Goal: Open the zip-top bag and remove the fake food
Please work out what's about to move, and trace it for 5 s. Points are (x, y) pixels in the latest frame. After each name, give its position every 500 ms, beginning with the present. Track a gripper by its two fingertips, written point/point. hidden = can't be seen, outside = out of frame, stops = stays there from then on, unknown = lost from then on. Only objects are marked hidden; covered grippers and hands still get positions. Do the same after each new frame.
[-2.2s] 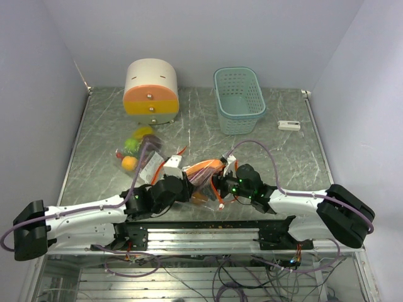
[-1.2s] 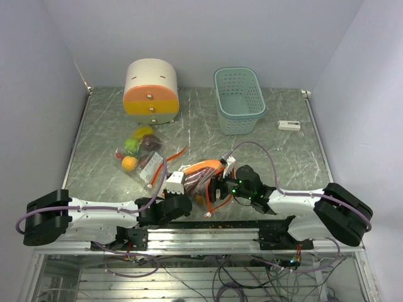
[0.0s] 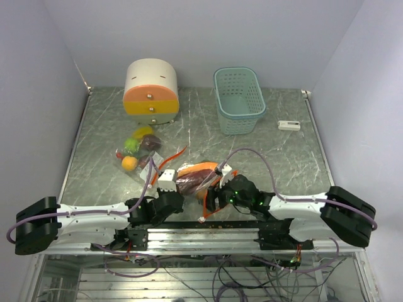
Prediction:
clear zip-top bag with orange zipper: (198, 186) (205, 184) (206, 183) (209, 182) (216, 187) (219, 190) (219, 191) (219, 191) (219, 191) (219, 191) (210, 189)
round brown fake fruit: (203, 196) (218, 188) (223, 189) (230, 182) (235, 151) hidden (237, 115) (227, 105) (227, 101) (234, 101) (234, 101)
fake meat slab with orange rind: (196, 178) (203, 174) (205, 176) (207, 175) (210, 177) (211, 179) (212, 179) (212, 179) (210, 179) (209, 179) (204, 182)
green fake leafy vegetable: hidden hidden hidden hidden (216, 170) (218, 171) (219, 172) (219, 172) (219, 171) (218, 171) (207, 172)
robot's left gripper: (183, 197)/(183, 197) (179, 195)/(179, 195) (181, 191)/(183, 191) (183, 189)/(184, 189) (183, 187)/(185, 187) (183, 189)/(185, 189) (182, 190)/(184, 190) (180, 178)/(193, 179) (180, 160)/(195, 161) (197, 162)/(209, 164) (201, 163)/(201, 163)
robot's right gripper: (200, 201)/(210, 192) (213, 190)/(225, 182) (217, 196)/(230, 189) (225, 188)/(238, 183) (229, 158)/(245, 153) (239, 118)/(255, 117) (237, 103)/(254, 102) (237, 106)/(256, 104) (222, 159)/(237, 153) (225, 180)/(237, 176) (225, 181)/(237, 178)

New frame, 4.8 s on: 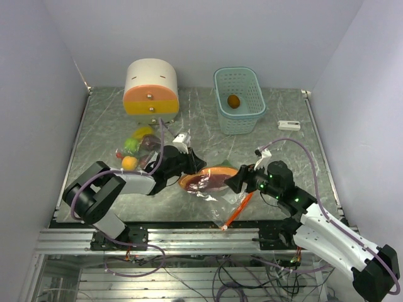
clear zip-top bag with orange zipper: (218, 191) (201, 186) (194, 186) stops
fake meat slab with orange rind: (209, 179) (198, 186) (193, 189) (192, 190) (191, 190) (191, 190) (190, 190) stops
green fake leafy vegetable: (217, 171) (194, 173) (186, 176) (185, 176) (185, 176) (185, 176) (184, 177) (184, 177) (182, 178) (182, 178) (185, 176)
robot's left gripper: (205, 164)/(206, 164) (182, 164)/(182, 164) (171, 171)/(171, 171) (170, 175)/(170, 175) (170, 178)/(170, 178) (173, 179)/(173, 179) (173, 178)/(173, 178) (172, 178)/(172, 178) (169, 177)/(172, 177) (181, 161)/(181, 161) (184, 181)/(184, 181)
robot's right gripper: (225, 181)/(237, 177) (230, 178)/(241, 175) (234, 185)/(234, 185) (222, 183)/(224, 182) (209, 177)/(220, 172) (208, 180)/(219, 173) (213, 179)/(215, 178) (221, 169)/(222, 169) (223, 177)/(227, 176) (221, 179)/(225, 178) (217, 181)/(224, 178)

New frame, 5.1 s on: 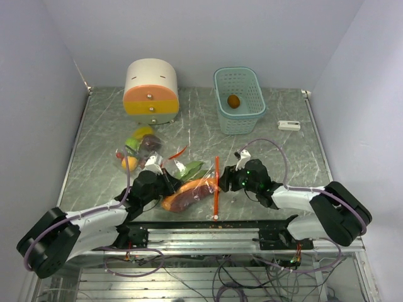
clear zip-top bag with orange zipper: (191, 186) (193, 186) (193, 186) (193, 187) (192, 184) (190, 179) stops
round brown fake fruit: (234, 101) (234, 101) (234, 101) (234, 101) (234, 101) (234, 101) (234, 101) (234, 101) (234, 101) (239, 95) (229, 98)
fake meat slab with orange rind: (191, 194) (196, 196) (196, 199) (197, 199) (202, 192) (216, 170) (225, 141) (238, 93) (239, 88) (231, 107) (232, 109)
green fake leafy vegetable: (186, 175) (189, 174) (191, 175) (191, 175) (188, 173) (178, 167) stops
robot's left gripper: (183, 183)/(183, 183) (190, 181)/(190, 181) (191, 180)/(191, 180) (191, 180)/(191, 180) (186, 179)/(186, 179) (177, 178)/(177, 178) (176, 179)/(176, 179) (177, 181)/(177, 181) (178, 183)/(178, 183) stops
robot's right gripper: (215, 182)/(225, 179) (210, 185)/(221, 180) (214, 196)/(221, 192) (217, 198)/(217, 198) (225, 184)/(226, 184) (239, 166)/(240, 166) (248, 147)/(249, 147) (258, 101)/(259, 102) (253, 92)/(254, 92) (244, 87)/(258, 88) (231, 129)/(240, 128)

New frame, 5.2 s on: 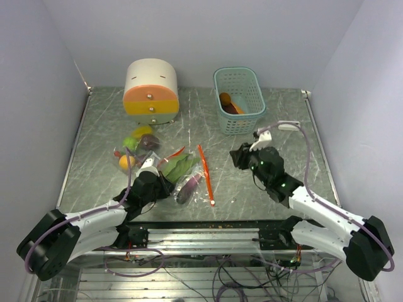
purple fake eggplant: (189, 188) (189, 188) (185, 189) (183, 190) (189, 190) (199, 189) (203, 182) (200, 183) (199, 185) (202, 182) (216, 149)
robot's right gripper: (230, 151)/(236, 150) (214, 178)/(218, 177) (188, 179)/(196, 176) (184, 180)/(198, 176) (188, 177)/(191, 177) (203, 170)/(205, 170) (216, 166)/(216, 166) (208, 168)/(220, 170) (204, 165)/(212, 167) (209, 166)/(210, 167) (228, 134)/(229, 135)

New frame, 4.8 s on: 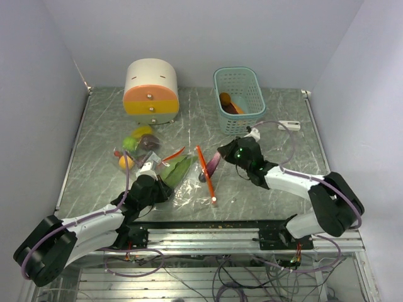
clear zip-top bag with orange zipper: (187, 179) (187, 179) (187, 180) (186, 180) (186, 180) (186, 180) (185, 181) (180, 185) (177, 186) (178, 186) (180, 184)
purple fake eggplant: (211, 166) (229, 109) (232, 105) stops
green fake leafy vegetable: (176, 172) (176, 172) (176, 172) (176, 172) (176, 172) (176, 172) (176, 173) (175, 177) (174, 177) (176, 179) (176, 182)
robot's left gripper: (173, 190)/(173, 190) (173, 190)/(173, 190) (172, 190)/(172, 190) (173, 190)/(173, 190) (172, 191)/(172, 191) (173, 190)/(173, 190) (174, 191)/(174, 191) (172, 180)/(178, 180) (154, 179)/(171, 176) (165, 178)/(168, 177) (176, 180)/(176, 180)
robot's right gripper: (220, 149)/(221, 150) (244, 92)/(246, 93) (258, 82)/(259, 83) (250, 87)/(261, 92) (249, 123)/(255, 124) (223, 171)/(225, 171) (203, 175)/(205, 175) (191, 180)/(192, 180) (188, 182)/(190, 182) (185, 182)/(189, 181) (181, 179)/(187, 178)

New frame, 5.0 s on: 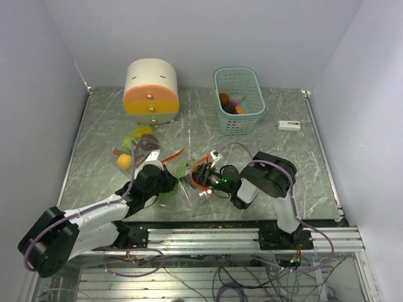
clear zip-top bag with orange zipper: (180, 184) (183, 182) (191, 181) (203, 177) (209, 176) (202, 181) (200, 182) (201, 182) (203, 182) (206, 181) (212, 178)
green fake leafy vegetable: (176, 182) (179, 183) (187, 182) (198, 179) (205, 177) (196, 184) (193, 185) (192, 186) (193, 186) (202, 183) (215, 176)
robot's right gripper: (180, 178)/(187, 177) (181, 179)/(183, 179) (189, 179)/(189, 178) (210, 173)/(211, 173) (213, 172)/(214, 172) (200, 180)/(201, 179) (198, 180)/(203, 179) (209, 173)/(213, 173) (209, 172)/(211, 172) (221, 168)/(222, 168) (238, 162)/(239, 162)

